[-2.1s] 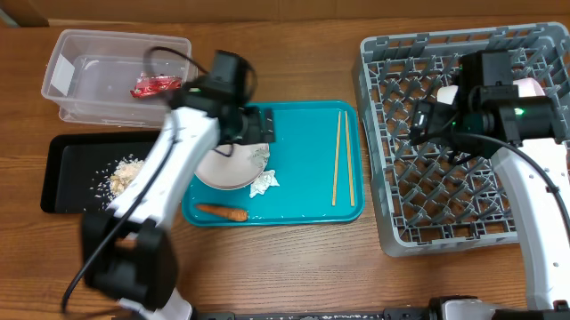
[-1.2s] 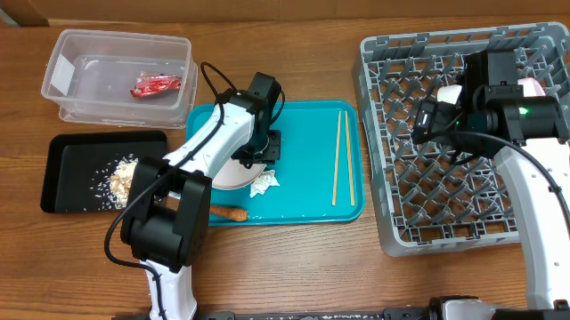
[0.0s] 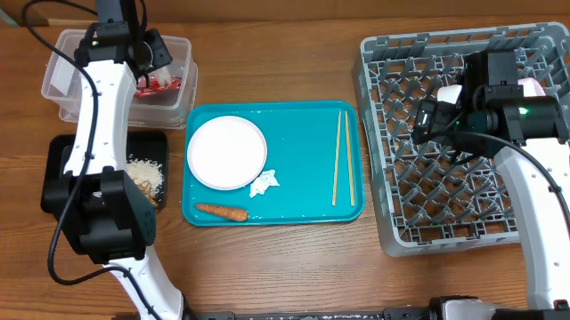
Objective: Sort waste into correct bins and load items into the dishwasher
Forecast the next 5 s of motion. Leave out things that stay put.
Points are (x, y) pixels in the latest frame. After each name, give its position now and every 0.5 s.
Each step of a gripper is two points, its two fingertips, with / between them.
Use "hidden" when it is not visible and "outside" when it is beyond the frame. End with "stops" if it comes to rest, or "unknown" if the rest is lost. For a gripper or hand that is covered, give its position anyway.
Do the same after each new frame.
crumpled grey paper scrap: (162, 76) hidden (166, 107) (166, 107) (166, 107) (166, 107) (166, 107) (166, 107) (166, 107) hidden hidden
robot's left gripper: (143, 61)/(161, 53) (205, 130)/(234, 122) (256, 178)/(288, 175) (254, 174)/(284, 172) (259, 176)/(286, 175) (255, 181)/(279, 181) (266, 181)/(266, 181) (251, 133)/(251, 133) (165, 66)/(165, 66) (134, 73)/(156, 61) (151, 139)/(177, 127)
robot's right gripper: (417, 128)/(468, 138) (417, 128)/(467, 138) (417, 128)/(467, 138) (417, 128)/(467, 139) (417, 128)/(468, 139) (417, 128)/(467, 139) (417, 128)/(468, 139) (417, 128)/(467, 139) (417, 128)/(467, 139) (417, 128)/(467, 139) (373, 111)/(419, 116)

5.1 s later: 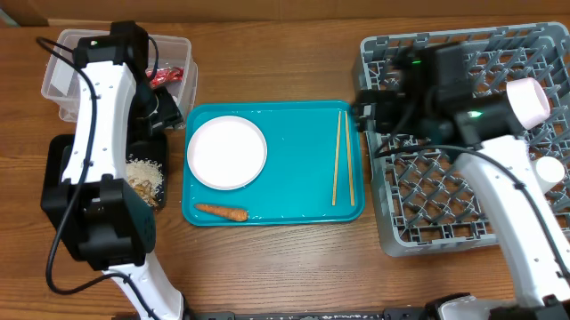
pale pink plate: (227, 152) (227, 152) (227, 152) (231, 152) (250, 153) (268, 153) (313, 137) (396, 94) (464, 62) (461, 60) (458, 58)
robot's left gripper: (149, 141)/(175, 129) (123, 163)/(154, 147) (126, 189)/(159, 171) (127, 188)/(160, 170) stops
robot's right gripper: (351, 112)/(395, 112) (258, 133)/(298, 125) (257, 147)/(287, 144) (271, 161)/(279, 160) (305, 157)/(307, 157) (307, 158)/(308, 158) (343, 121)/(343, 121) (468, 81)/(468, 81) (492, 98)/(492, 98) (488, 94)/(488, 94) (482, 89)/(482, 89)

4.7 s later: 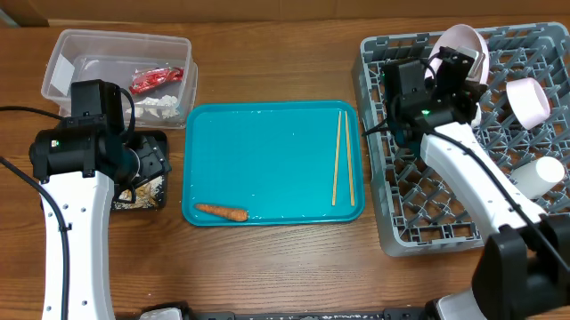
pale pink plate: (459, 59) (457, 58) (444, 68) (435, 71) (441, 68) stops
wooden chopstick: (337, 158) (337, 158) (337, 158) (337, 158) (337, 158) (337, 158) (336, 158) (334, 158) (334, 156) (367, 146) (399, 138)
robot's right gripper: (483, 90)/(483, 90) (481, 89)/(481, 89) (458, 92)/(459, 93) (397, 100)/(432, 100) (370, 106)/(412, 106) (324, 148)/(354, 146) (321, 171)/(348, 171) (321, 182)/(336, 181) (329, 183)/(330, 183) (342, 169)/(342, 169) (404, 163)/(404, 163)

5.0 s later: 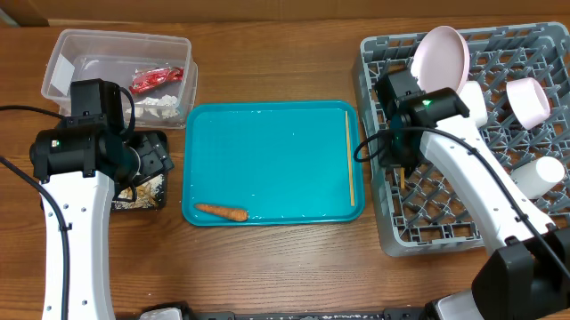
wooden chopstick: (399, 137) (394, 152) (394, 156) stops
wooden chopstick: (349, 158) (349, 158) (349, 158) (349, 158) (348, 159) (347, 154) (390, 109) (396, 141) (393, 150) stops
robot's left gripper: (126, 183)/(163, 162) (126, 183)/(163, 162) (126, 182)/(163, 161) (126, 182)/(163, 161) (126, 182)/(164, 161) (126, 182)/(164, 161) (131, 181)/(169, 159) (162, 198)/(194, 175) (191, 195)/(222, 171) (209, 210)/(238, 179) (216, 219)/(243, 191)
robot's right gripper: (404, 161)/(404, 161) (394, 168)/(413, 166) (335, 150)/(359, 146) (335, 174)/(357, 171) (336, 179)/(353, 177) (345, 180)/(345, 180) (399, 137)/(399, 137) (397, 164)/(406, 163) (399, 134)/(431, 132) stops

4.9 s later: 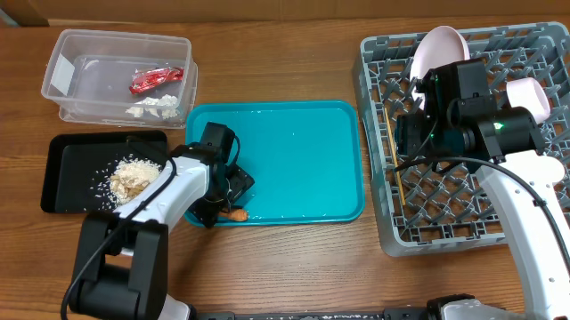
small orange carrot: (223, 212) (232, 197) (167, 163) (107, 166) (90, 183) hidden hidden (92, 187) stops
robot's left gripper: (216, 219)/(243, 191) (231, 199)/(236, 194) (187, 158)/(193, 153) (72, 169)/(77, 163) (92, 191)/(97, 186) (77, 186)/(95, 168) (171, 142)/(210, 138) (175, 177)/(217, 175) (143, 205)/(196, 198) stops
robot's right gripper: (398, 138)/(430, 136) (398, 138)/(430, 136) (398, 138)/(430, 136) (398, 139)/(431, 137) (398, 142)/(431, 140) (395, 136)/(432, 133) (369, 108)/(415, 108) (386, 146)/(433, 150) (424, 202)/(478, 205) (426, 209)/(481, 213) (427, 188)/(479, 191)

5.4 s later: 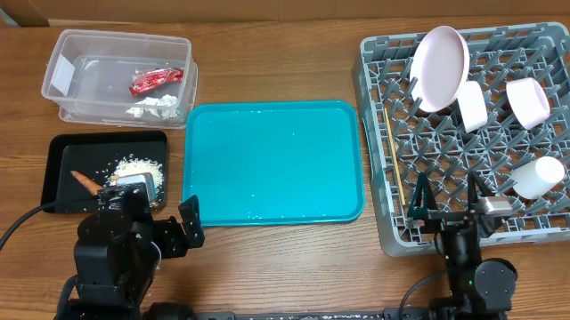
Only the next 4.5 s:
robot's left gripper: (143, 206)/(196, 198) (143, 206)/(196, 199) (143, 206)/(196, 199) (143, 206)/(196, 199) (147, 204)/(197, 198) (154, 181)/(202, 181) (164, 187)/(211, 189) stops
robot's right gripper: (420, 171)/(470, 170) (409, 179)/(457, 178) stops

